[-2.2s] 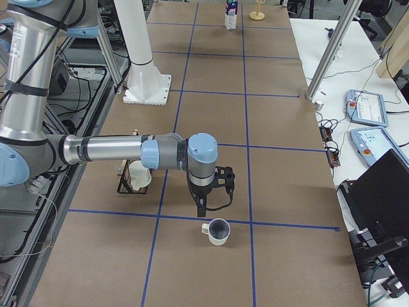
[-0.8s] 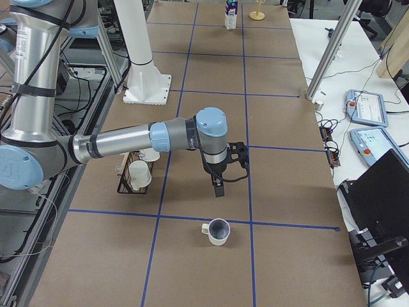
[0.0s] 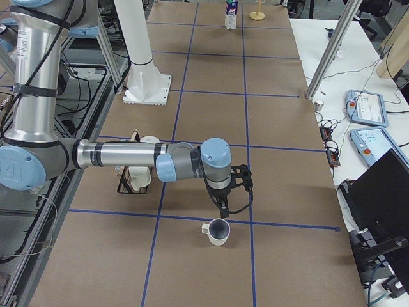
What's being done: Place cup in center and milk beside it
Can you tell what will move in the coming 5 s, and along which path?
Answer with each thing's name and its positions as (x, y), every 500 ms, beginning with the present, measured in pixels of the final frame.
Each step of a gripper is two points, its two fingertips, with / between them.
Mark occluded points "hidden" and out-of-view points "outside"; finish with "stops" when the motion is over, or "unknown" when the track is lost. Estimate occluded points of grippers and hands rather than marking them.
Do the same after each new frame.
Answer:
white mug with dark interior: (217, 232) (217, 232) (217, 232) (220, 229) (231, 204) (250, 153) (251, 118) (235, 96) (224, 87) (216, 86) (213, 85)
left gripper: (225, 217)/(224, 212) (223, 222)/(222, 217) (221, 226)/(221, 221) (223, 225)/(222, 220) (234, 199)/(233, 195) (252, 147)/(251, 143) (252, 111)/(252, 107) (236, 88)/(236, 86) (225, 79)/(224, 76) (218, 78)/(217, 76) (216, 77)/(216, 74)

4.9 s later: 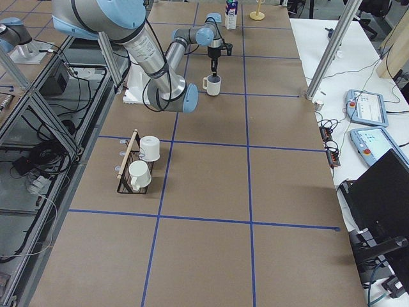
left gripper: (215, 77)/(214, 75) (227, 75)/(227, 72) (239, 72)/(239, 69) (239, 110)/(242, 107) (237, 159)/(242, 155) (217, 185)/(220, 181) (195, 209)/(195, 205) (193, 213)/(193, 208) stops

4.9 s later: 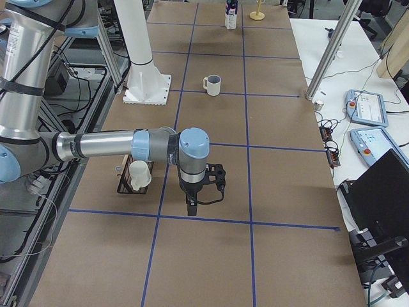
blue and white milk carton: (231, 15) (231, 15) (232, 13) (231, 22) (226, 40) (221, 58) (218, 65) (217, 69) stops
right gripper: (232, 4)/(232, 1) (232, 4)/(232, 2) (233, 3)/(233, 1) (232, 12)/(232, 10) (228, 29)/(228, 26) (223, 46)/(223, 43) (220, 54)/(220, 51) (220, 53)/(220, 50) (224, 42)/(224, 39) (229, 32)/(229, 29) outside

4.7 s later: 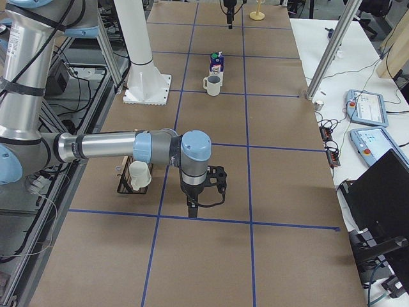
left gripper: (192, 217)/(193, 212) (192, 216)/(193, 211) (211, 216)/(212, 211) (225, 216)/(226, 211) (231, 218)/(233, 213) stops

